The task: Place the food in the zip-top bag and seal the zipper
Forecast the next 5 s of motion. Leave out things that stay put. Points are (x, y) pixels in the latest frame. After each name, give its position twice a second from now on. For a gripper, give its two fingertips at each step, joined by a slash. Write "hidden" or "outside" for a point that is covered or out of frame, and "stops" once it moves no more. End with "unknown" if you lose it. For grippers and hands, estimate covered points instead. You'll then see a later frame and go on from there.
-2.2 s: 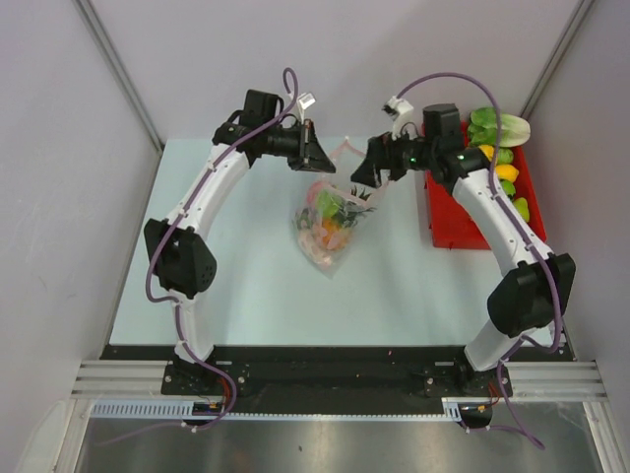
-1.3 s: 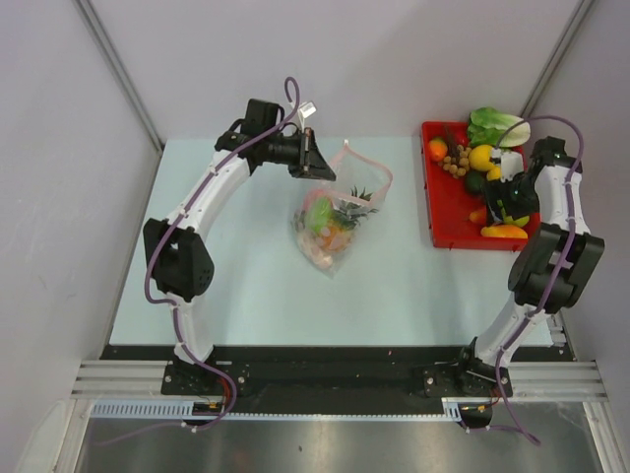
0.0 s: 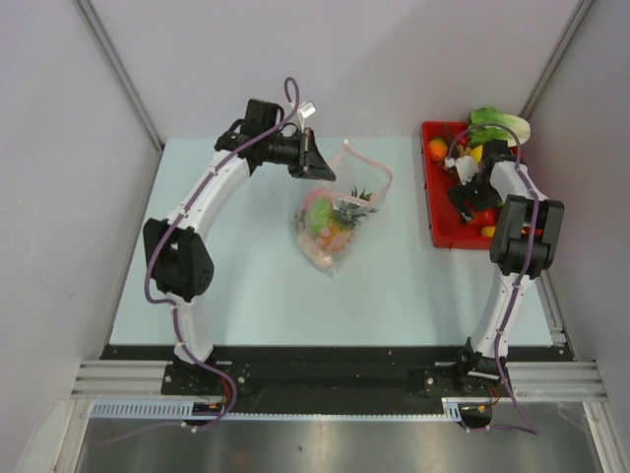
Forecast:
clear zip-top bag with food: (337, 210) (337, 210) (337, 210) (337, 210) (336, 215) (337, 214) (337, 215) (342, 230) (348, 243) (347, 241) (346, 246)
red-orange pear-shaped fruit: (483, 217) (480, 217) (468, 199) (452, 164) (353, 171) (362, 203) (362, 206) (347, 220) (336, 235) (346, 243) (351, 247)
robot's left gripper: (335, 177)/(335, 177) (335, 177)/(335, 177) (334, 178)/(334, 178) (334, 178)/(334, 178) (330, 180)/(330, 180) (329, 183)/(329, 183) (330, 185)/(330, 185) (340, 164)/(340, 164) (342, 206)/(346, 207) (329, 205)/(335, 212) (334, 215)/(339, 227)
robot's right gripper: (465, 223)/(487, 208) (468, 229)/(488, 216) (467, 214)/(486, 204) (424, 158)/(443, 147) (349, 180)/(363, 160) (348, 180)/(369, 155) (372, 190)/(387, 177) (347, 200)/(347, 200) (342, 211)/(342, 211) (362, 219)/(362, 219) (363, 223)/(363, 223)

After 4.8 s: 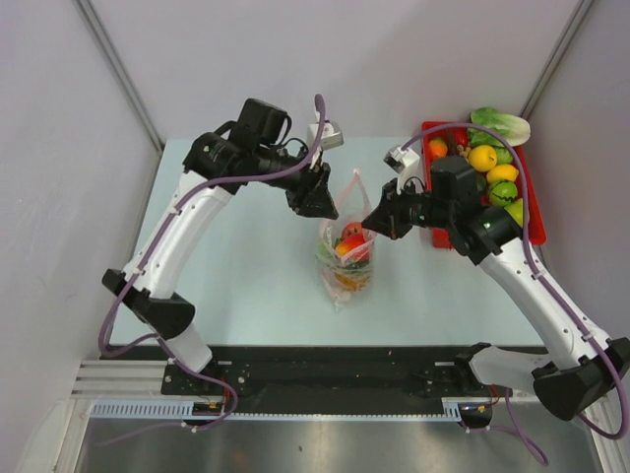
red-orange pear-shaped fruit: (351, 246) (351, 249) (352, 246) (349, 232) (347, 215) (355, 206) (356, 234) (356, 236) (359, 244) (362, 237) (345, 239)
robot's left gripper: (333, 204)/(338, 215) (345, 238)/(351, 248) (340, 256)/(348, 269) (340, 251)/(343, 255) (330, 227)/(334, 231) (339, 208)/(353, 219) (320, 189)/(335, 198) (346, 205)/(355, 208) (354, 204)/(363, 206) (350, 206)/(350, 206) (349, 229)/(349, 229)
robot's right gripper: (363, 223)/(363, 223) (361, 228)/(361, 228) (362, 229)/(362, 229) (362, 227)/(362, 227) (362, 226)/(362, 226) (361, 226)/(361, 226) (362, 226)/(362, 226) (357, 230)/(357, 230) (345, 231)/(345, 231) (360, 232)/(382, 208) (388, 233)/(405, 205)

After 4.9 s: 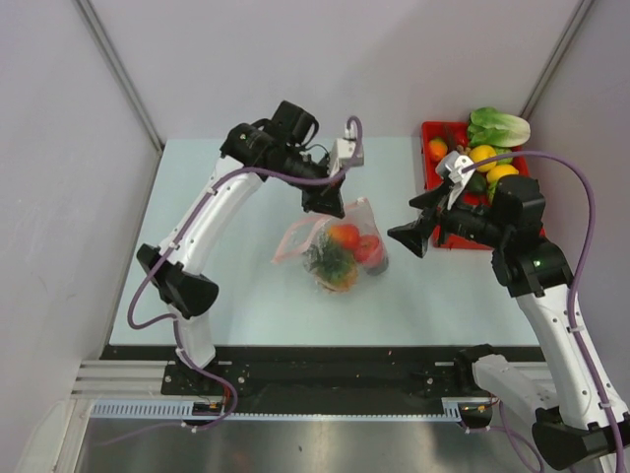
clear zip-top bag with food: (338, 246) (340, 259) (341, 265) (341, 264) (341, 264) (341, 264) (353, 260) (362, 250) (352, 220) (339, 168) (336, 230)
red-orange pear-shaped fruit: (344, 236) (352, 249) (358, 259) (357, 257) (356, 256) (356, 256) (365, 251) (372, 243) (359, 219) (350, 163) (346, 240)
robot's left gripper: (345, 216)/(345, 216) (352, 236)/(352, 236) (353, 244)/(353, 245) (362, 222)/(361, 241) (375, 225)/(375, 238) (369, 234)/(369, 237) (342, 235)/(342, 237) (309, 229)/(309, 230) (294, 220)/(294, 221) (284, 140)/(285, 141) (289, 264)/(290, 266)
robot's right gripper: (389, 230)/(409, 202) (376, 245)/(380, 225) (371, 238)/(371, 238) (371, 237)/(371, 237) (369, 236)/(369, 236) (370, 235)/(370, 235) (383, 225)/(383, 225) (405, 215)/(405, 215) (410, 201)/(410, 201) (387, 148)/(387, 148) (373, 256)/(373, 256)

